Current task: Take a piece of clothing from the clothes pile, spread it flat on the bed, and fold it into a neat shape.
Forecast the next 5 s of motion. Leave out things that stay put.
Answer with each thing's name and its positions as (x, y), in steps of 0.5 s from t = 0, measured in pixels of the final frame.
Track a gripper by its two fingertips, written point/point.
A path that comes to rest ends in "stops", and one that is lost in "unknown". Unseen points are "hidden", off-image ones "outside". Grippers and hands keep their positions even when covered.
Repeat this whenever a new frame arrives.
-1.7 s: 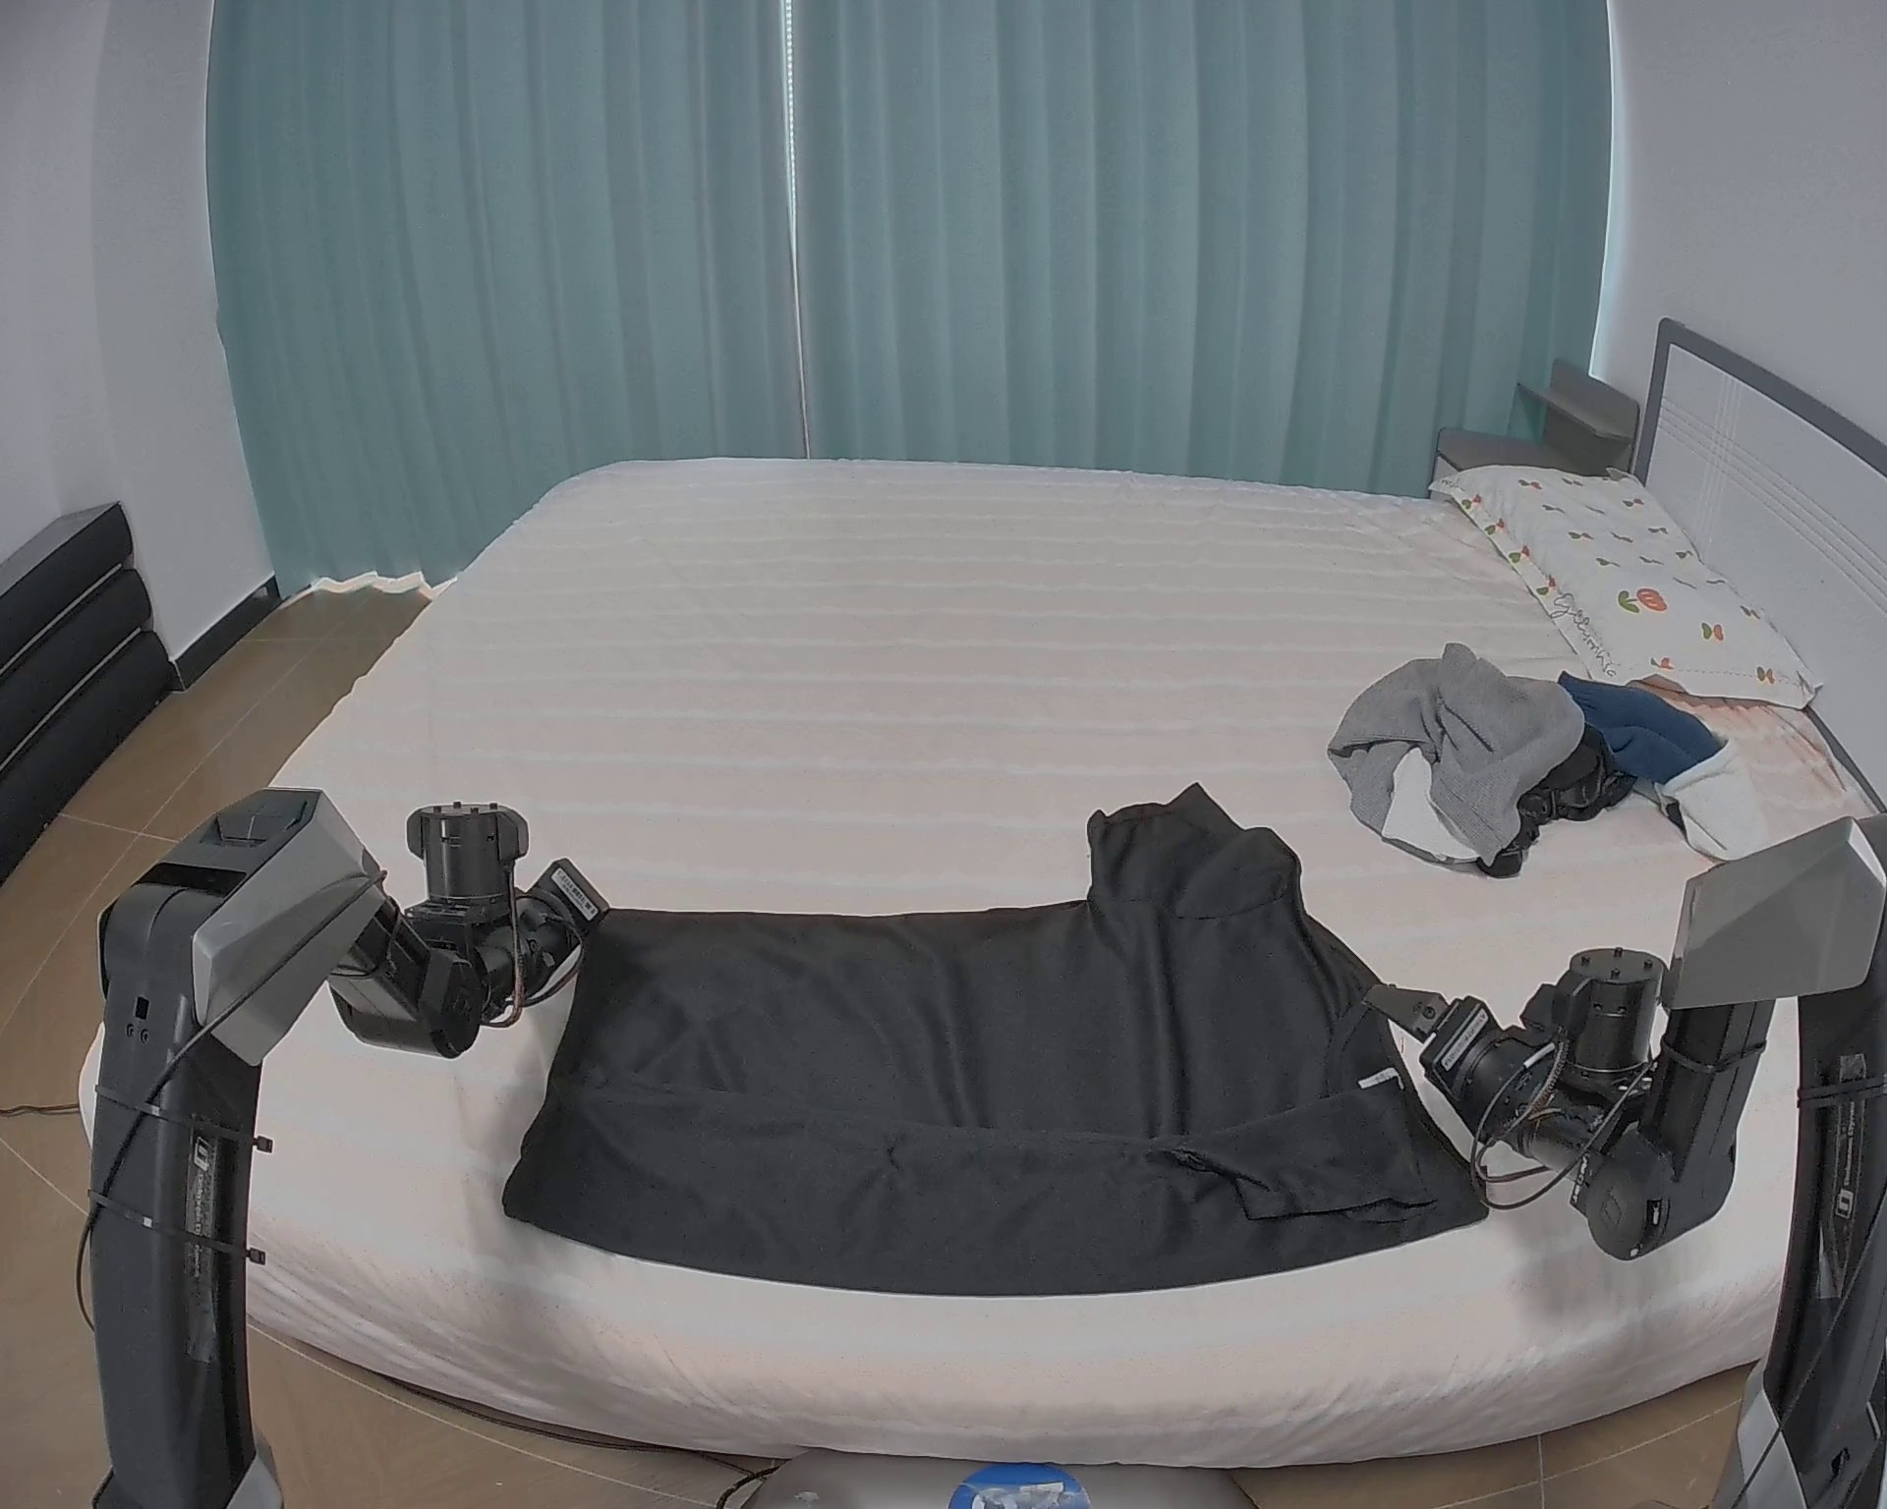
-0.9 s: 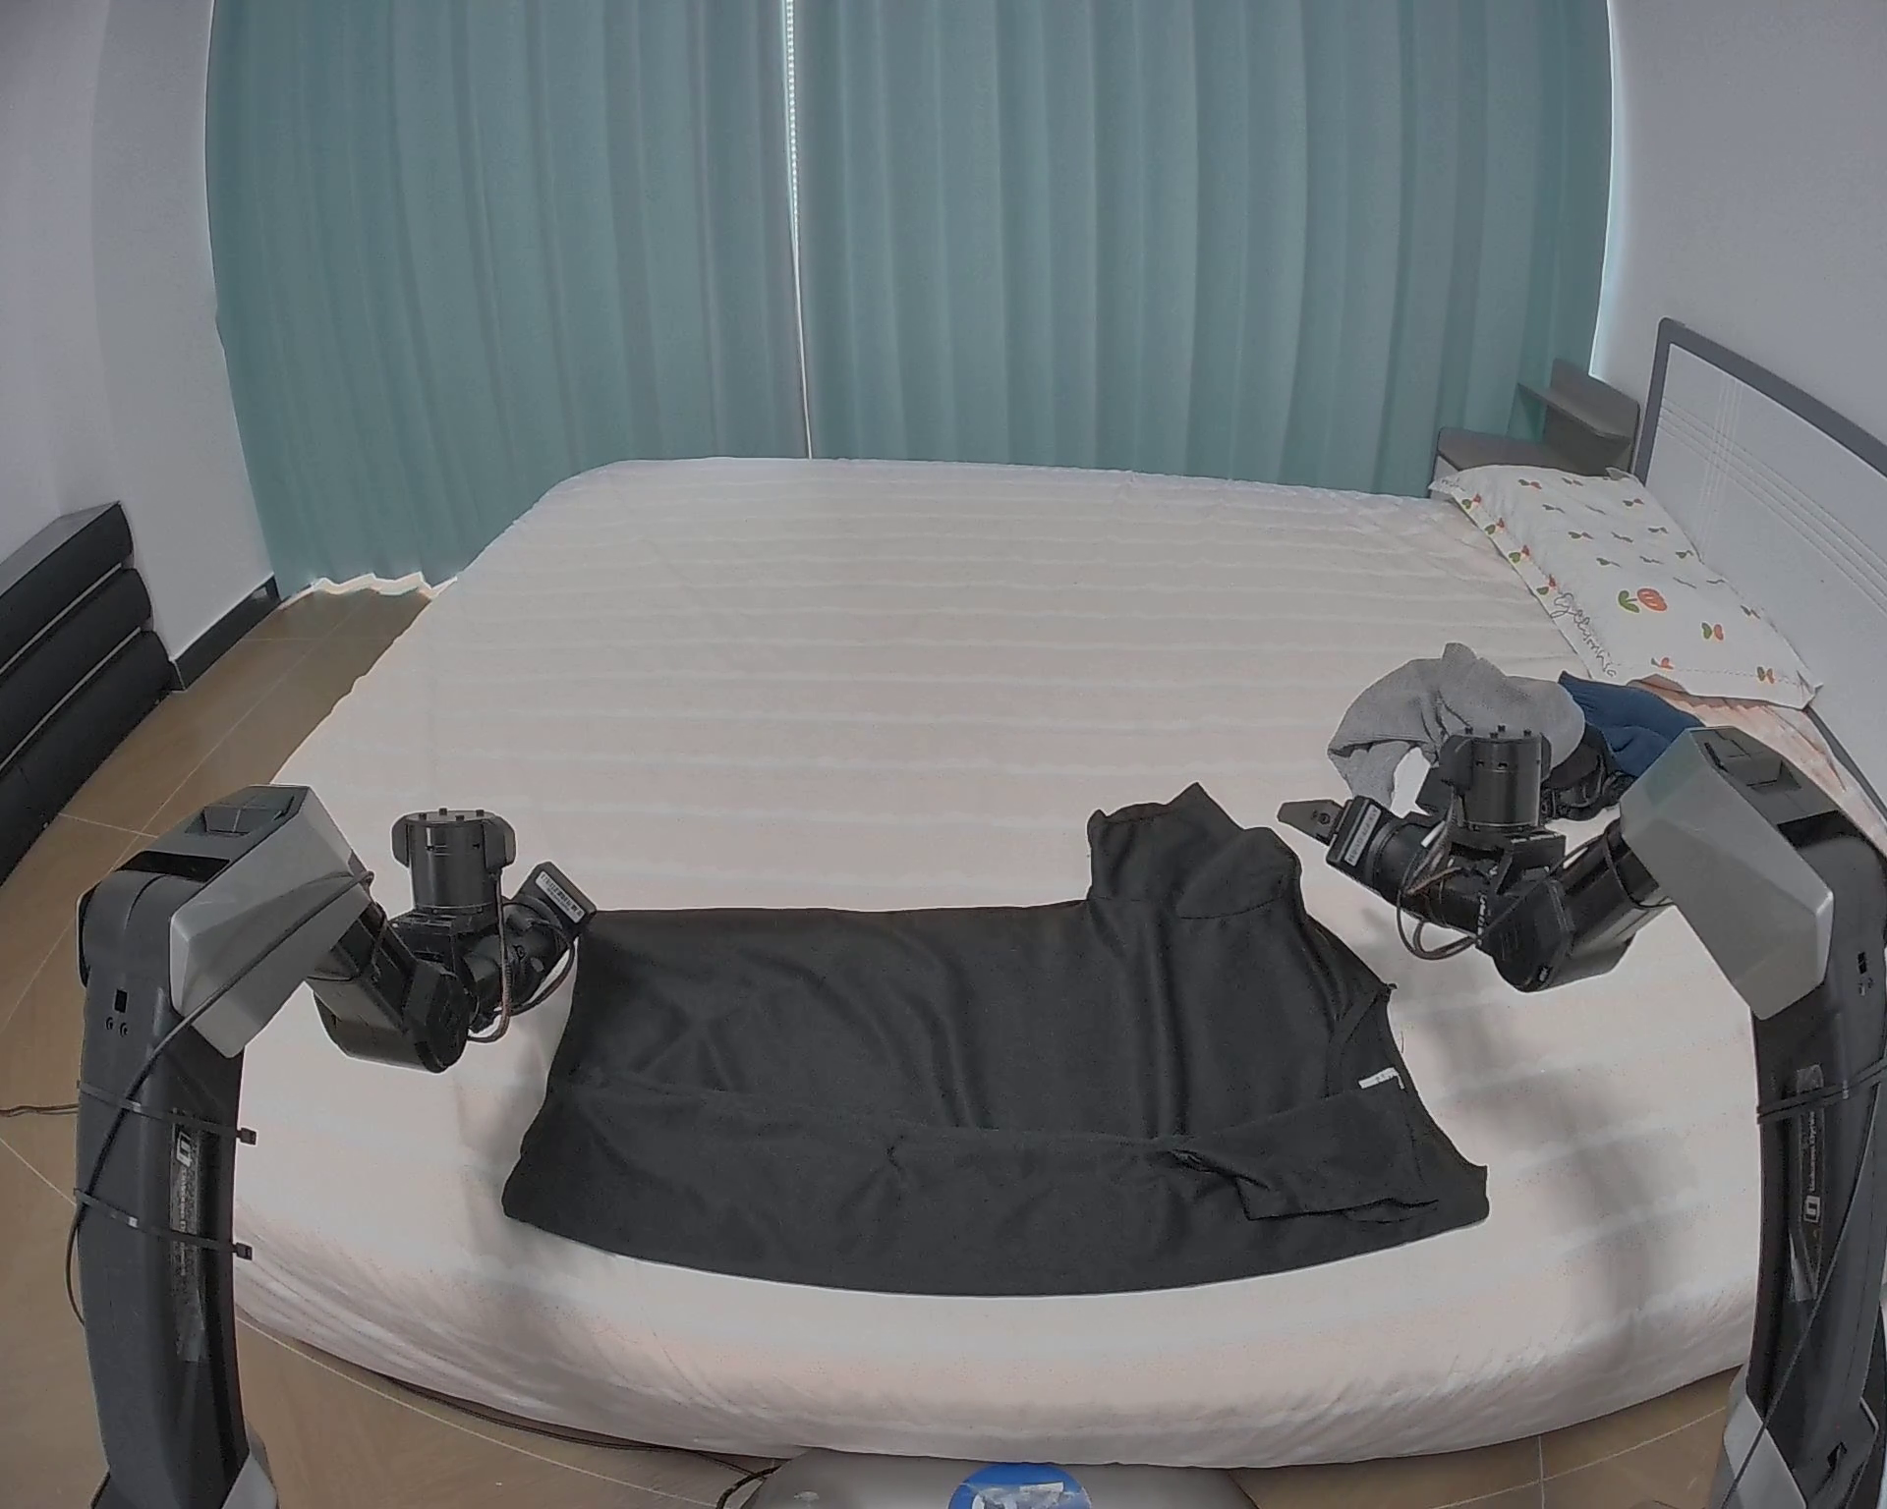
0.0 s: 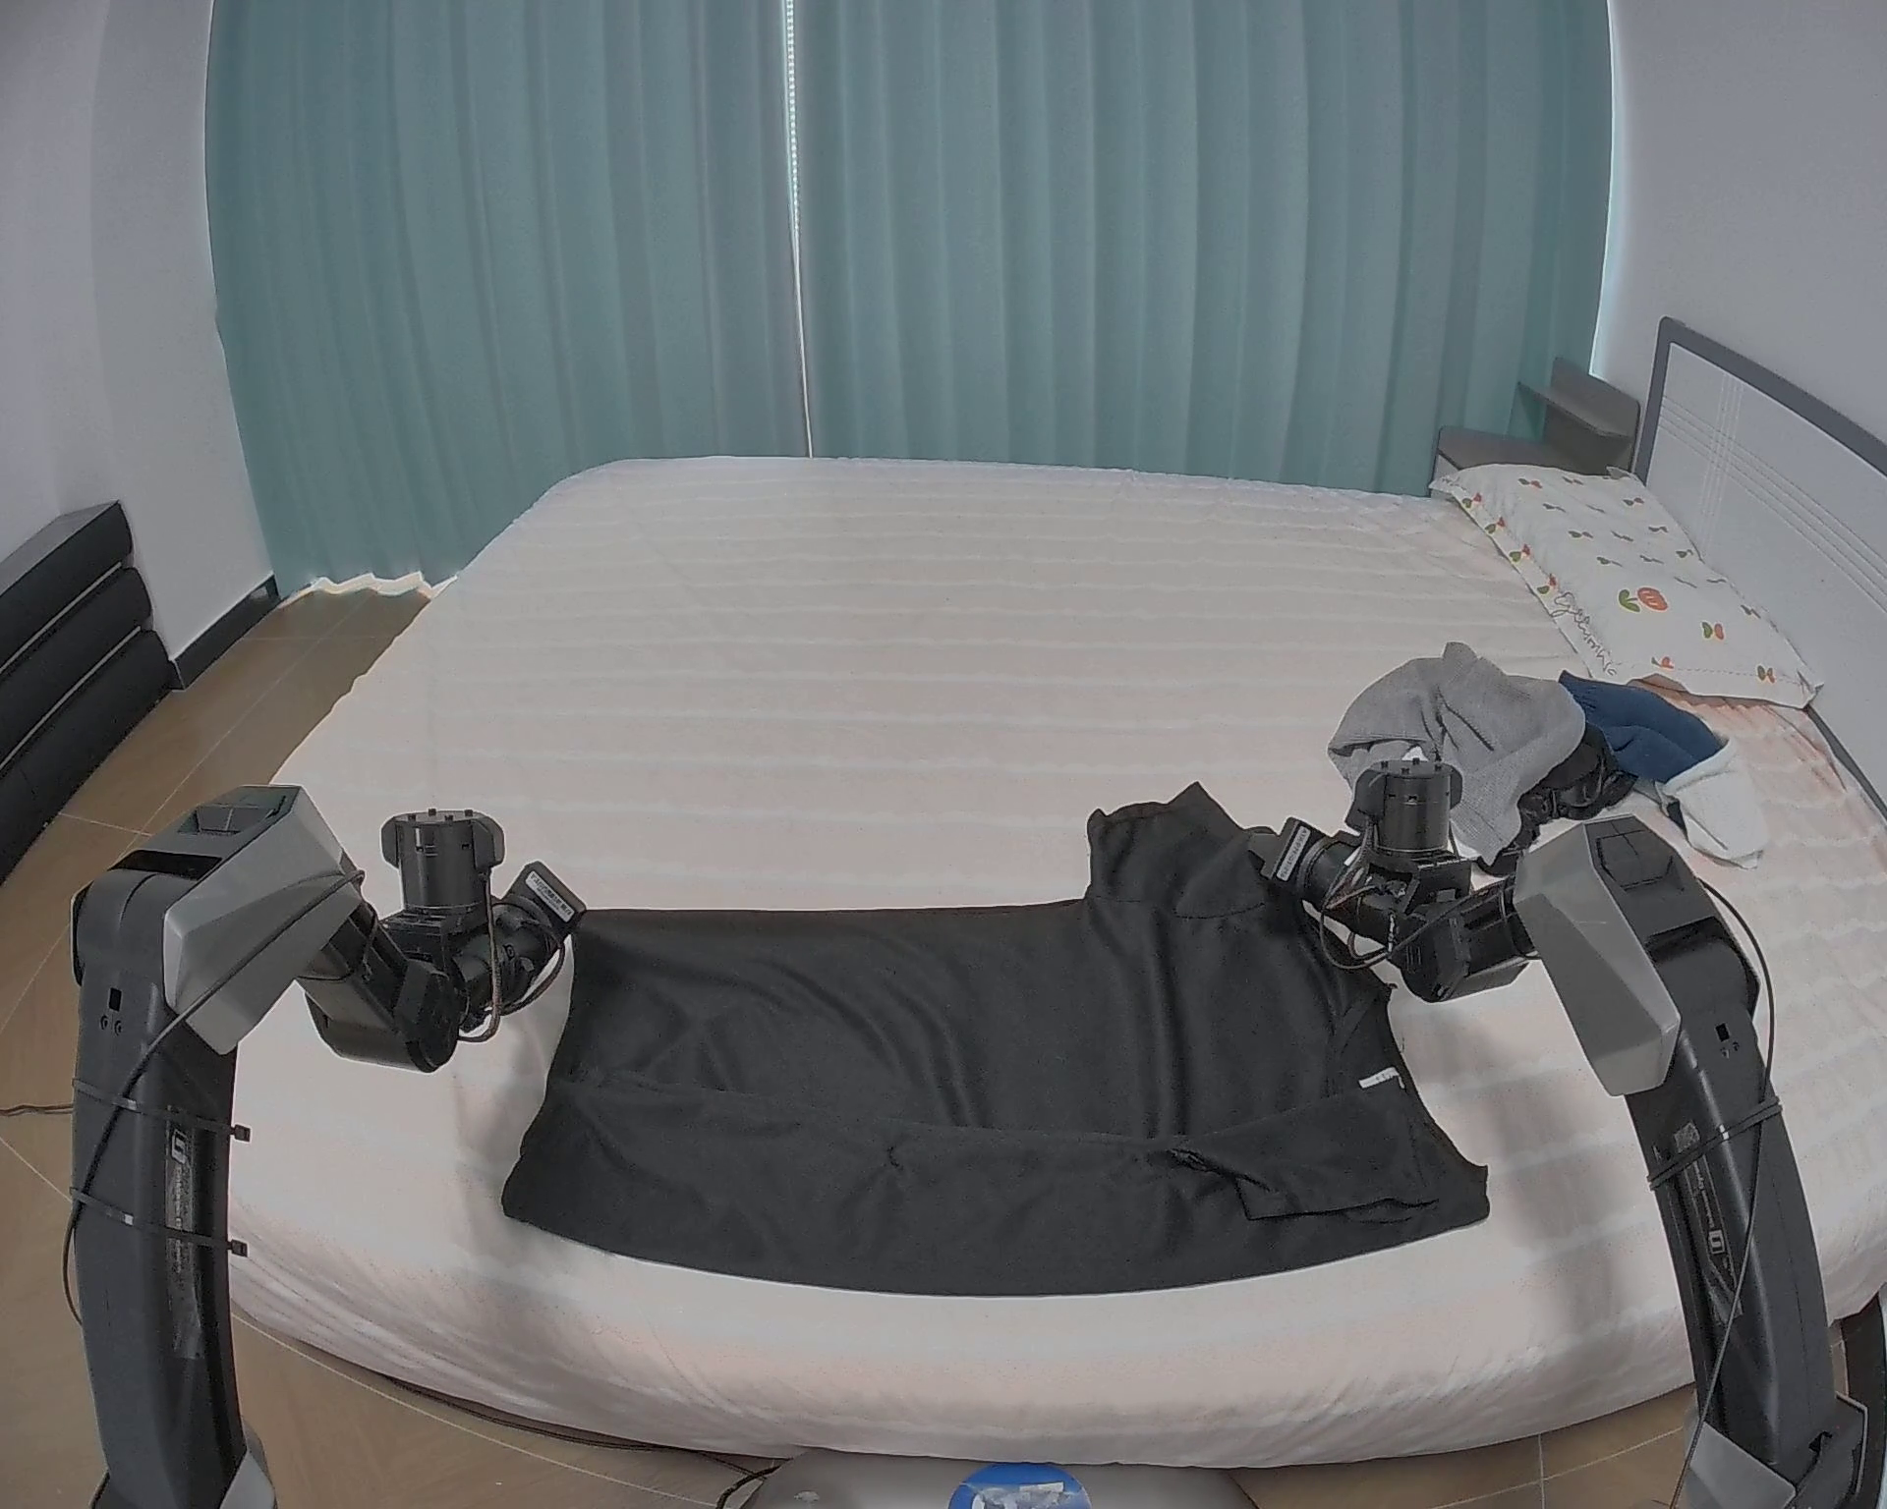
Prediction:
robot's left gripper: (562, 919)/(566, 914) (558, 914)/(561, 910) (563, 908)/(577, 889) (561, 930)/(621, 850) (609, 916)/(617, 907) (581, 881)/(584, 876) (560, 859)/(563, 854) (553, 869)/(556, 864) (558, 851)/(561, 847) (554, 889)/(557, 884) (542, 951)/(546, 948)
robot's right gripper: (1264, 830)/(1295, 848) (1310, 823)/(1314, 825) (1318, 833)/(1322, 836) (1315, 836)/(1319, 838) (1320, 832)/(1324, 835) (1323, 805)/(1327, 807) (1330, 789)/(1334, 792) (1338, 806)/(1342, 809) (1367, 773)/(1369, 776) (1361, 830)/(1364, 834) (1380, 921)/(1383, 924)

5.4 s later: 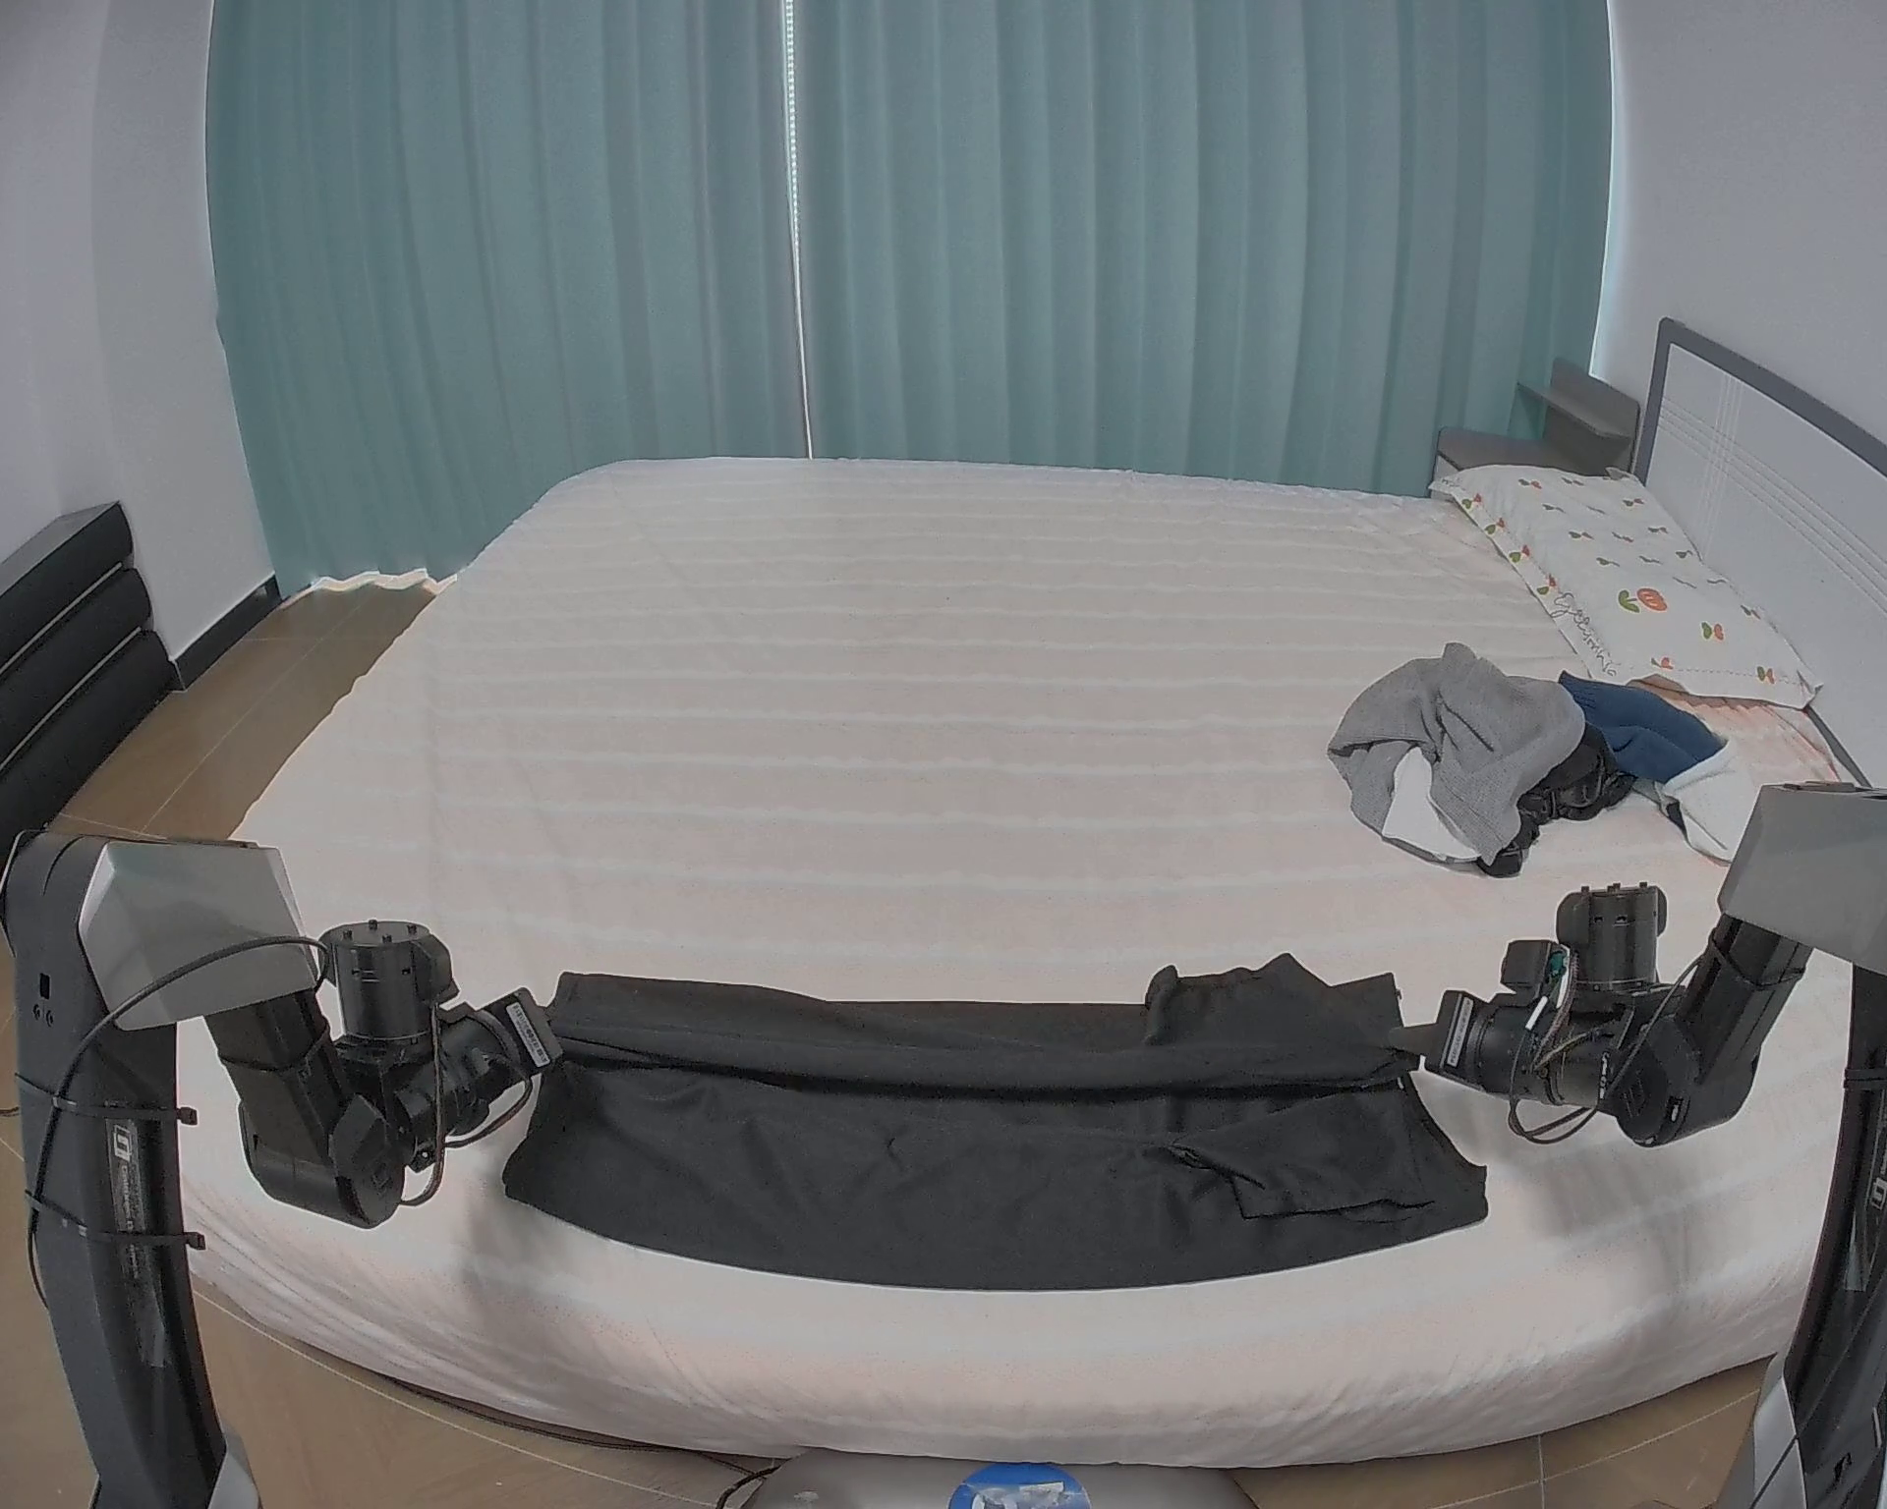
robot's left gripper: (531, 1020)/(536, 1018) (502, 1083)/(563, 1057) (471, 1054)/(557, 994) (519, 987)/(594, 909) (549, 1007)/(610, 943) (550, 967)/(554, 962) (549, 970)/(553, 965) (552, 984)/(556, 979) (526, 1030)/(586, 955) stops
robot's right gripper: (1398, 1025)/(1402, 1026) (1374, 1050)/(1423, 1069) (1384, 966)/(1450, 1028) (1374, 949)/(1425, 1033) (1351, 958)/(1401, 1037) (1347, 941)/(1396, 1020) (1366, 948)/(1389, 984) (1379, 949)/(1382, 954) (1356, 919)/(1410, 990) (1318, 965)/(1383, 1020) (1342, 1037)/(1352, 1044)

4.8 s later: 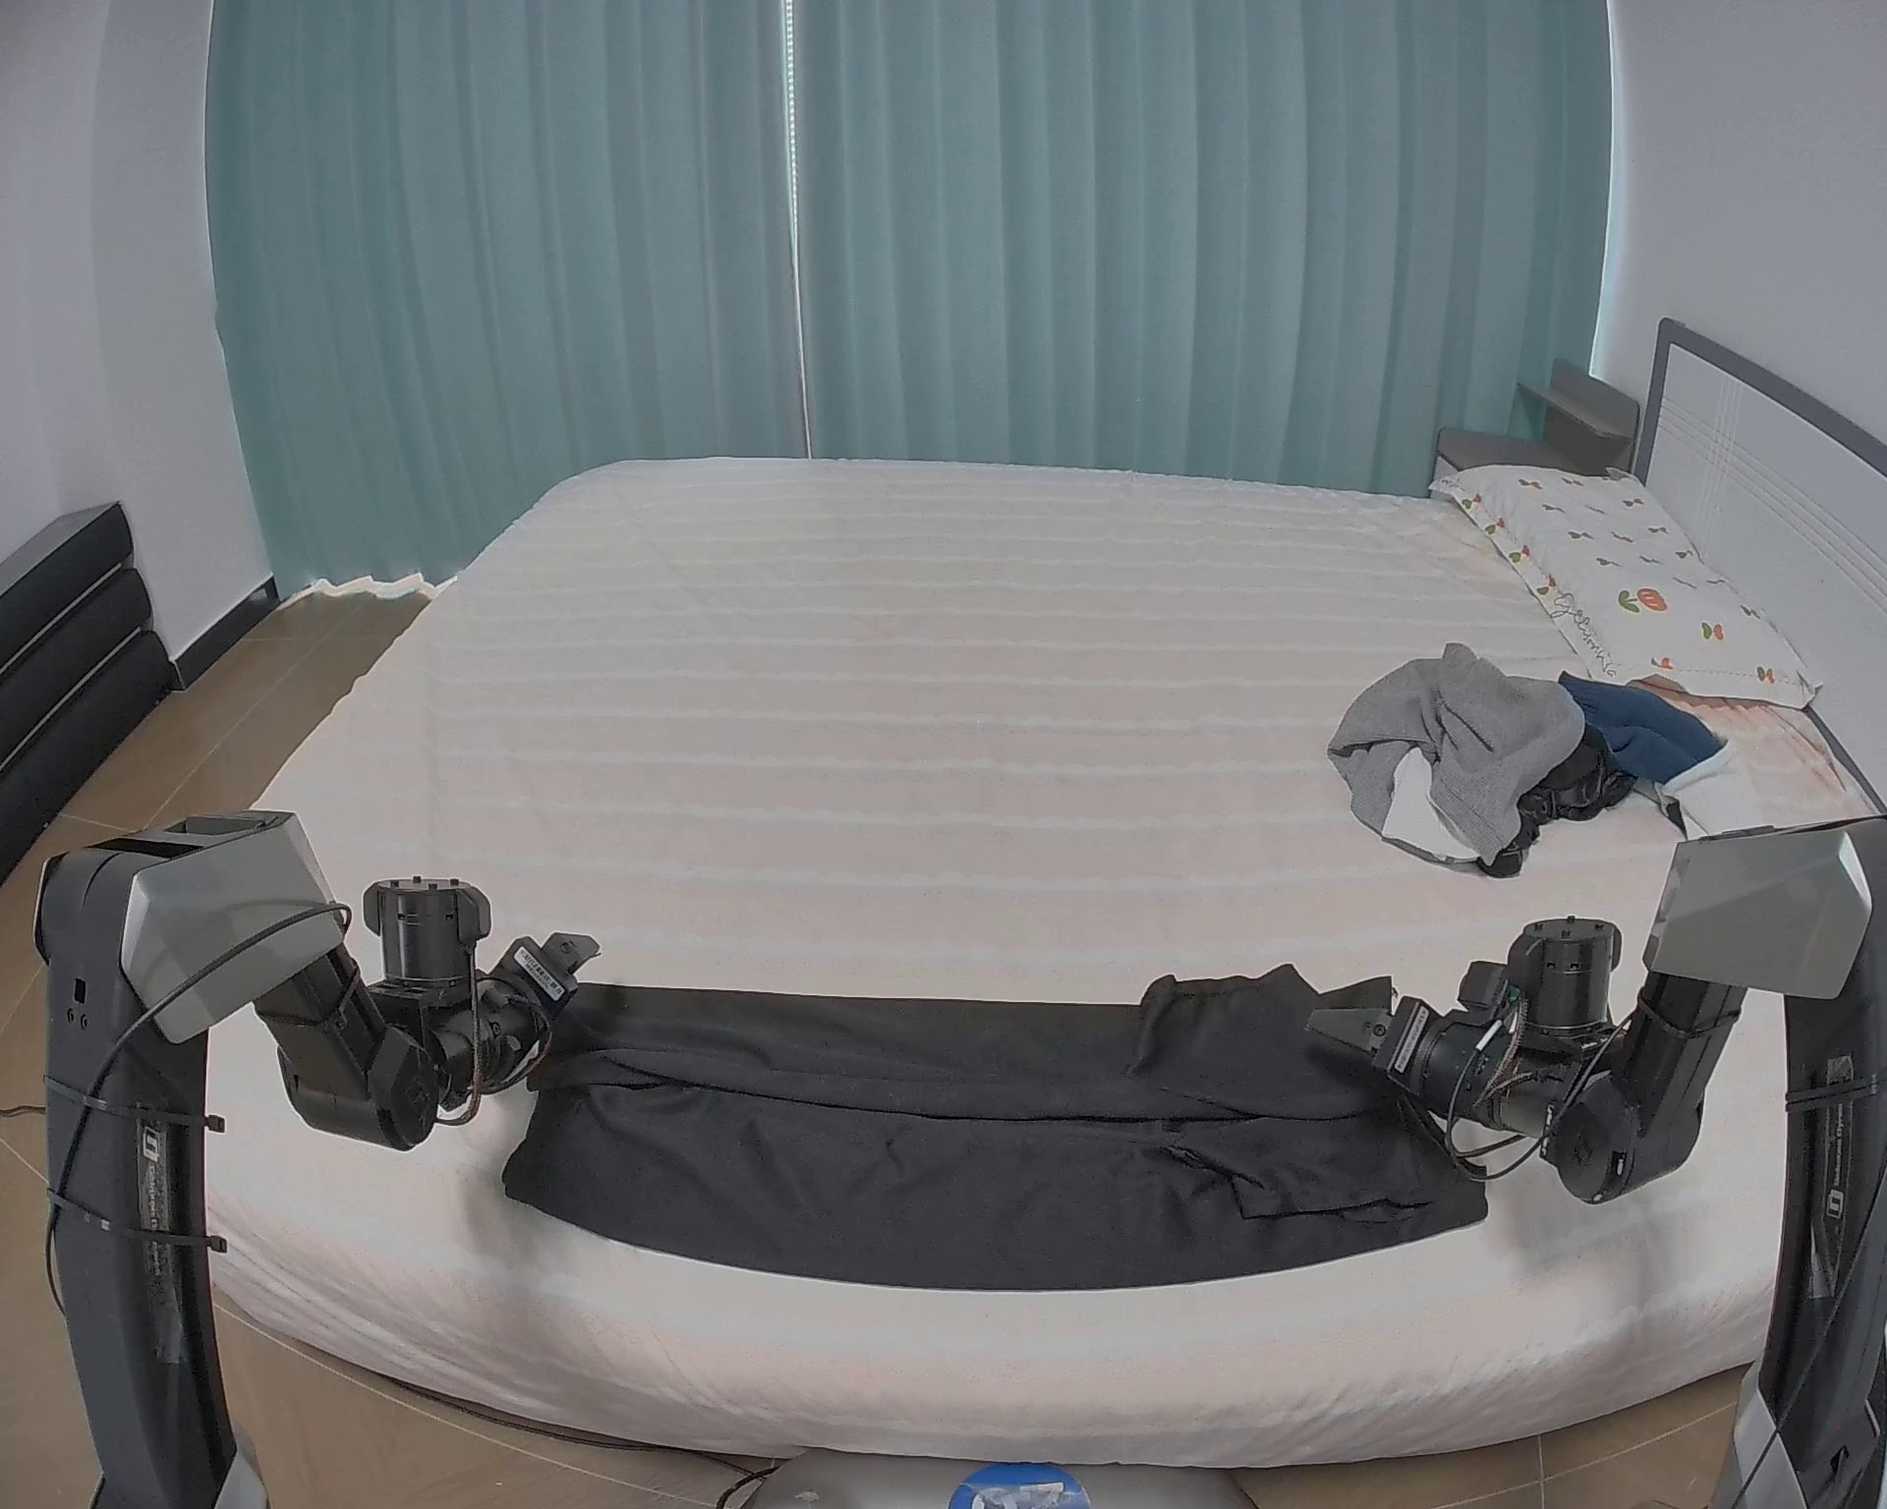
robot's left gripper: (522, 1035)/(589, 951) (519, 1040)/(588, 958) (504, 1033)/(574, 952) (487, 1005)/(560, 918) (494, 1104)/(578, 1025) (511, 1101)/(598, 1024) (535, 1069)/(566, 1039) (523, 1002)/(527, 997) stops
robot's right gripper: (1319, 1007)/(1369, 1043) (1364, 1066)/(1368, 1068) (1347, 1065)/(1400, 1090) (1348, 1007)/(1424, 1050) (1346, 996)/(1405, 1089) (1334, 1016)/(1394, 1108) (1331, 1015)/(1394, 1108) (1317, 1007)/(1385, 1102) (1316, 1040)/(1392, 1134) (1296, 1042)/(1371, 1136) (1344, 1092)/(1351, 1101)

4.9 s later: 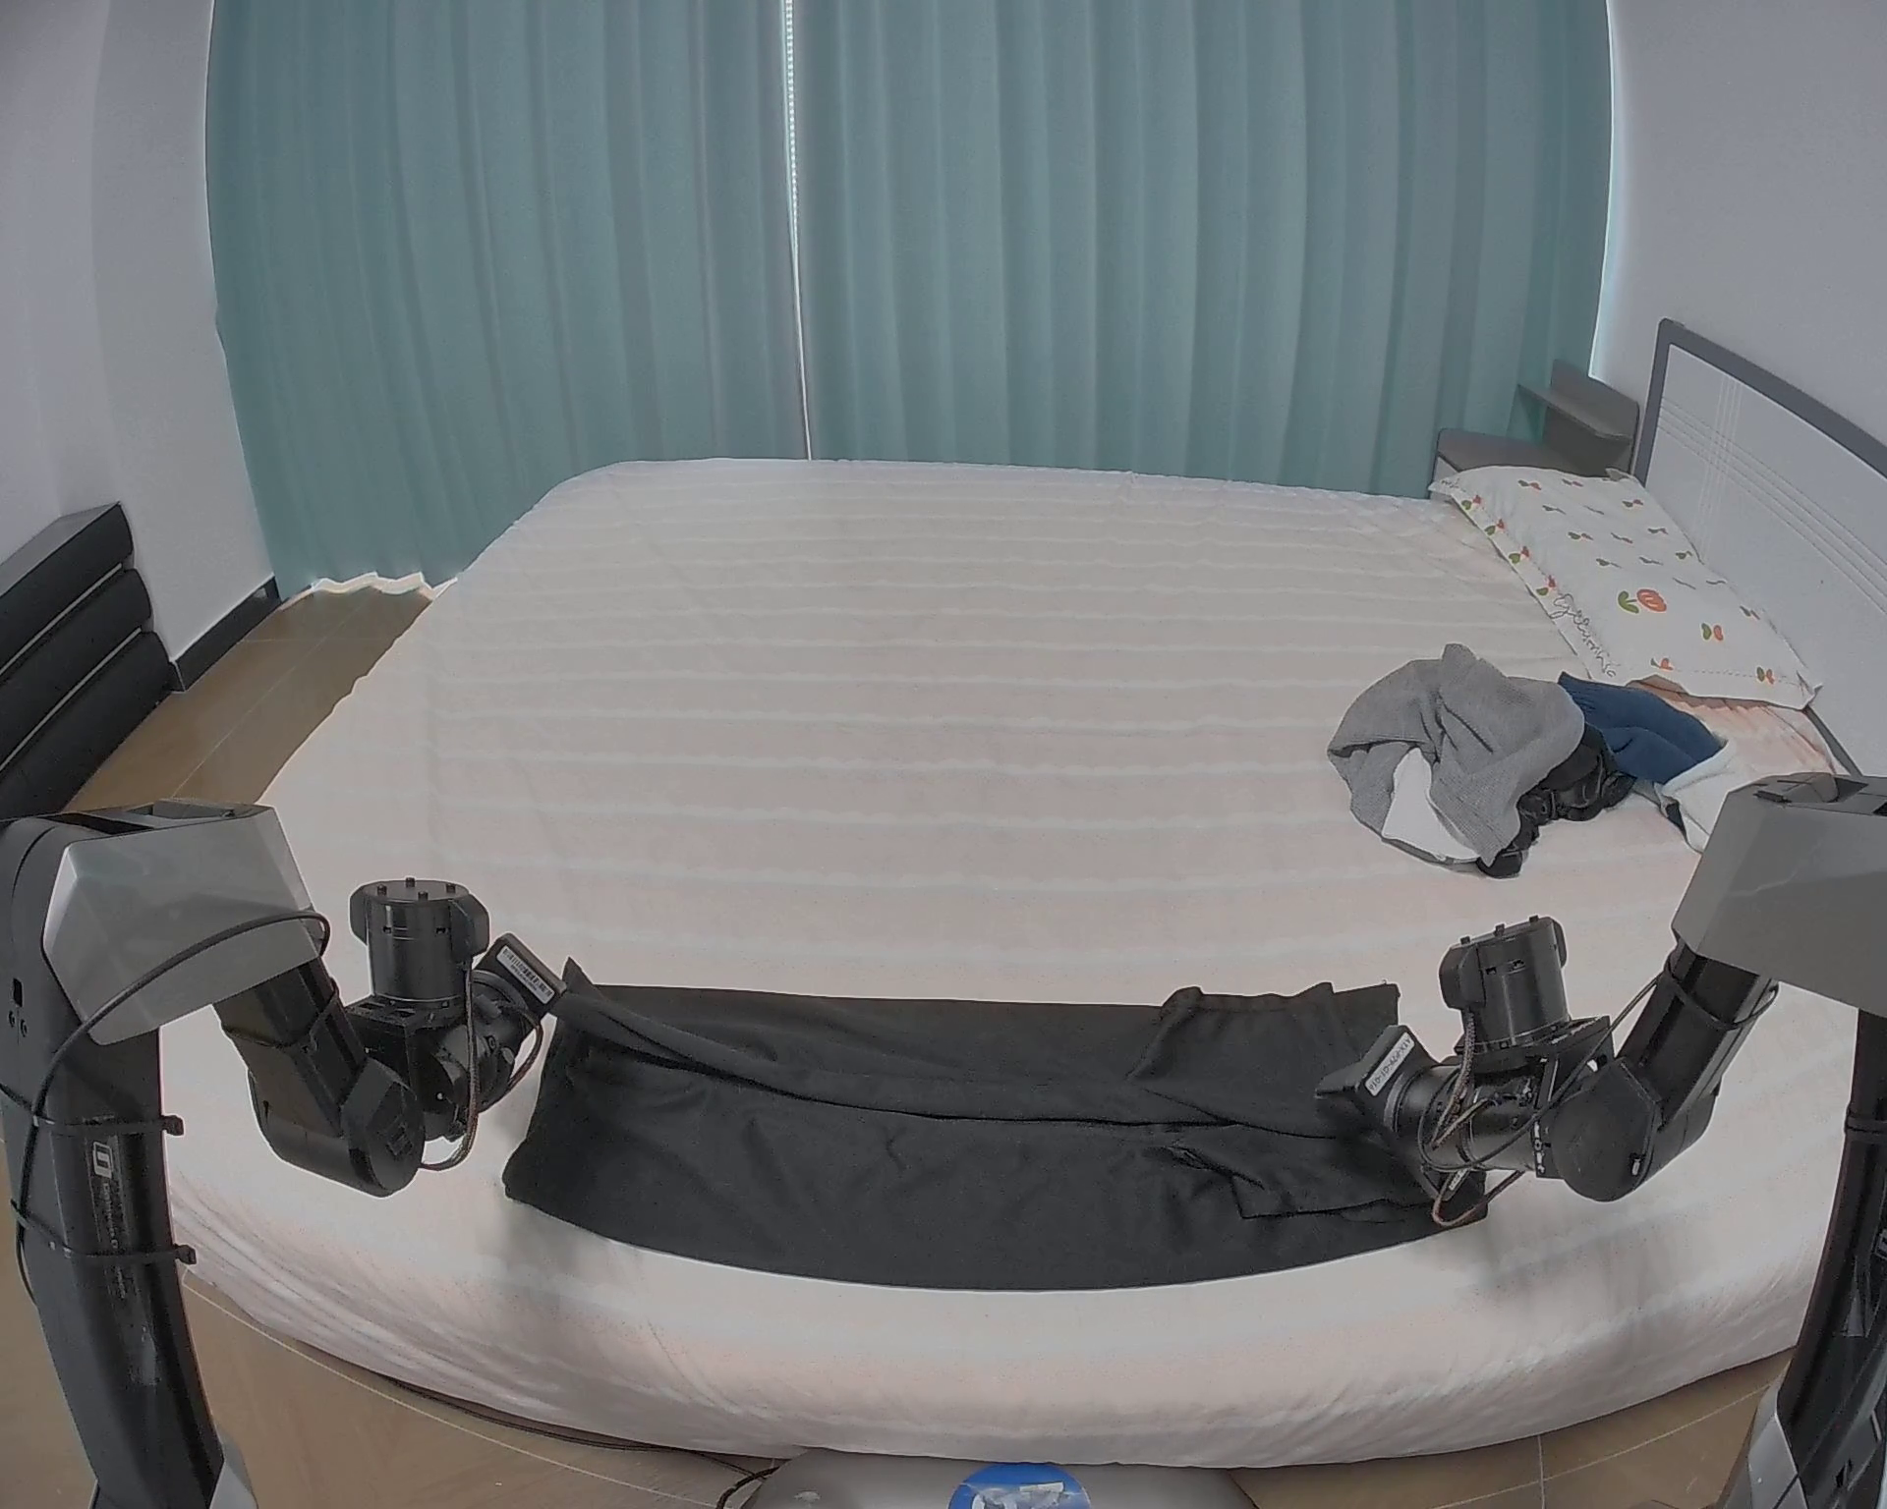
robot's left gripper: (524, 990)/(528, 985) (525, 977)/(528, 972) (518, 884)/(521, 878) (521, 1002)/(526, 998) (524, 1062)/(529, 1058) (479, 1074)/(566, 1004) (515, 981)/(588, 896) (551, 1010)/(625, 936) (553, 969)/(557, 964) stops
robot's right gripper: (1328, 1074)/(1366, 1121) (1347, 1044)/(1351, 1049) (1399, 833)/(1401, 839) (1386, 1032)/(1390, 1035) (1380, 1081)/(1384, 1084) (1364, 1007)/(1437, 1075) (1386, 949)/(1444, 1029) (1375, 970)/(1430, 1048) (1373, 964)/(1427, 1044) (1358, 943)/(1411, 1023) (1379, 968)/(1390, 984)

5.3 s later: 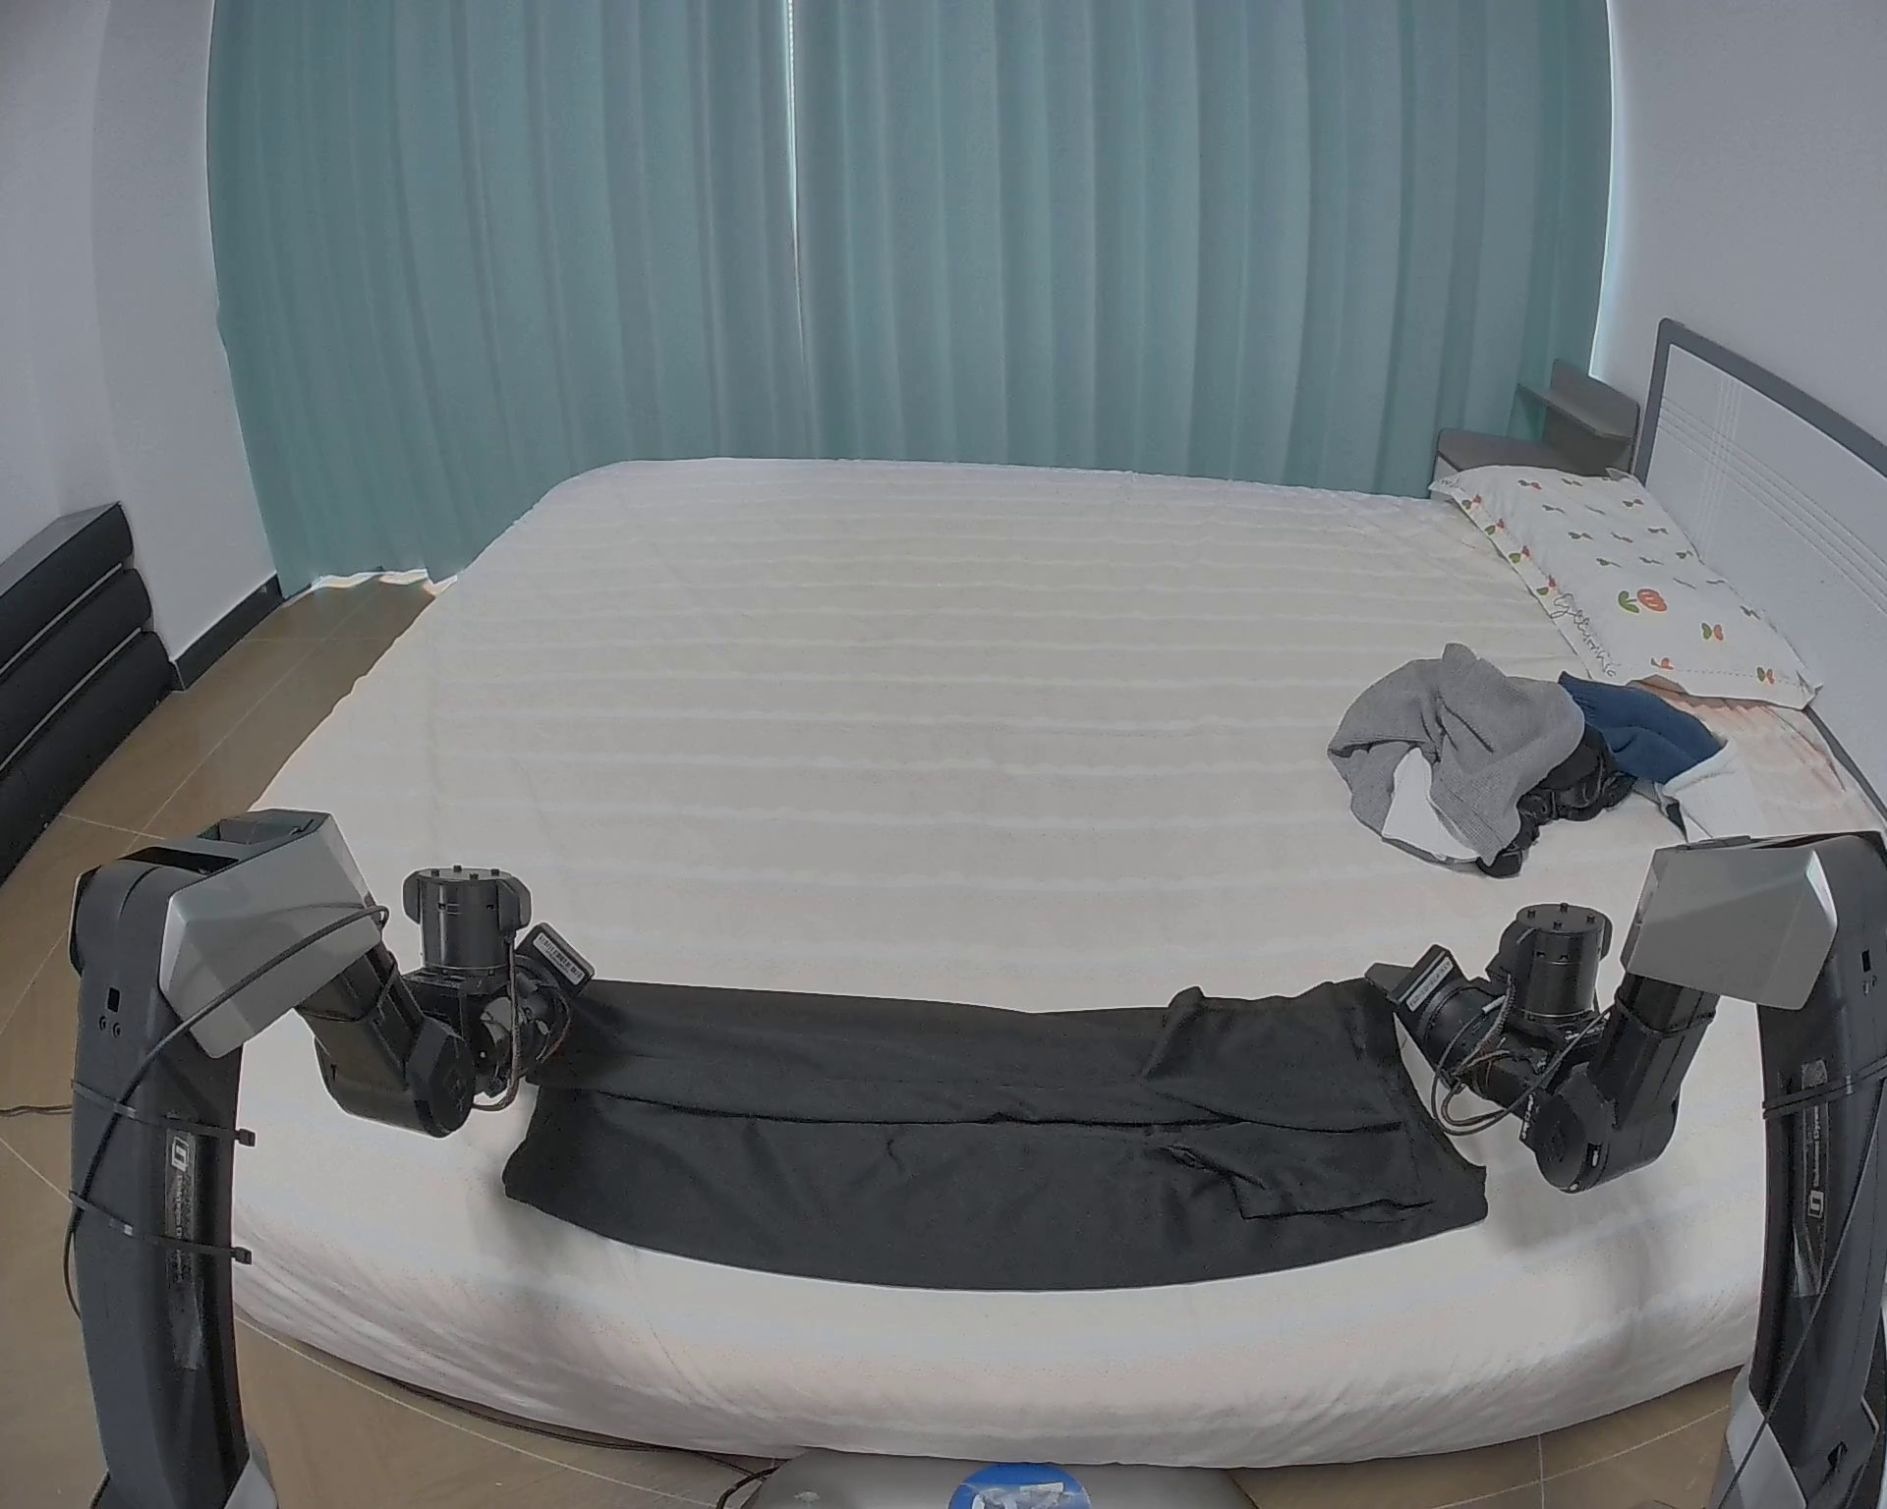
black T-shirt: (997, 1135) (997, 1135) (997, 1135) (991, 1093) stops
robot's left gripper: (552, 982)/(557, 975) (504, 1003)/(575, 916) (483, 1084)/(556, 993) (515, 1152)/(595, 1068) (539, 1133)/(548, 1123) (519, 1152)/(526, 1146) (462, 1128)/(538, 1043) (485, 1026)/(553, 934) (530, 1039)/(629, 999) (548, 1064)/(646, 1020) (581, 1048)/(625, 1028)
robot's right gripper: (1377, 960)/(1394, 987) (1388, 906)/(1441, 992) (1419, 967)/(1462, 1070) (1410, 1028)/(1444, 1131) (1407, 1042)/(1442, 1144) (1410, 1043)/(1444, 1146) (1407, 1047)/(1442, 1149) (1360, 1071)/(1406, 1169) (1351, 1093)/(1399, 1188) stops

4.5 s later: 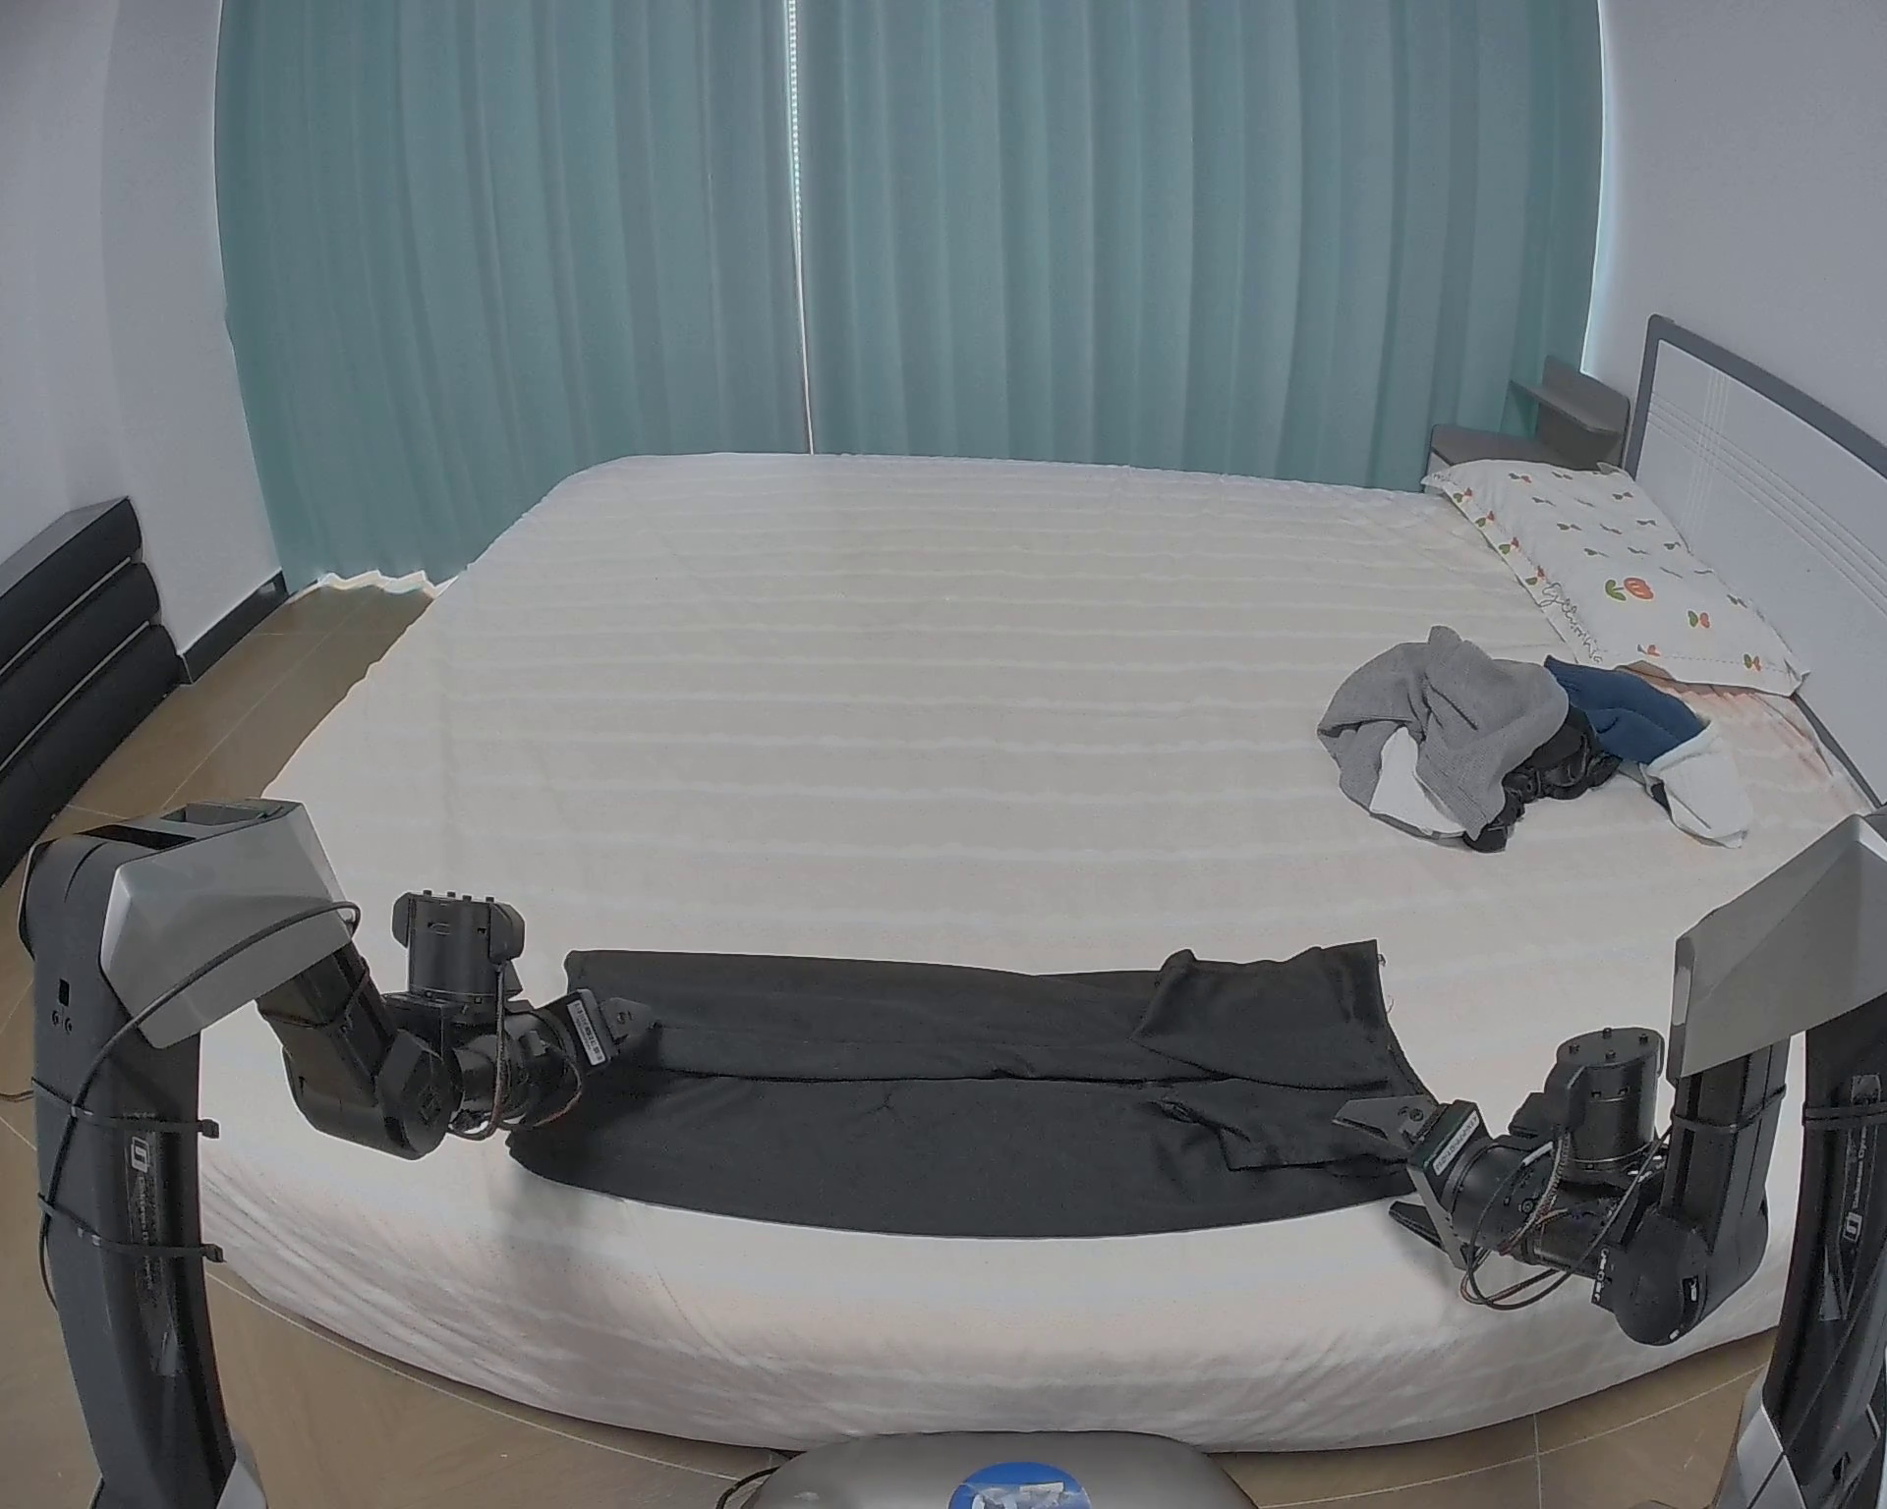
black T-shirt: (991, 1091) (991, 1091) (991, 1091) (985, 1079) (978, 1068) (937, 1066) (870, 1068) (807, 1073) (777, 1082) stops
robot's left gripper: (548, 1064)/(646, 1020) (581, 1048)/(625, 1028) (584, 1026)/(591, 1022) (585, 1008)/(591, 1004) (603, 973)/(609, 968) (632, 954)/(638, 949) (716, 898)/(723, 893) (829, 929)/(838, 924) (904, 977)/(912, 972) (885, 1026)/(987, 963) (753, 1072)/(870, 990)
robot's right gripper: (1349, 1101)/(1397, 1194) (1349, 1101)/(1397, 1194) (1349, 1101)/(1397, 1194) (1349, 1101)/(1397, 1194) (1361, 1086)/(1404, 1184) (1447, 1018)/(1469, 1126) (1453, 1024)/(1473, 1132) (1449, 1028)/(1471, 1135) stops

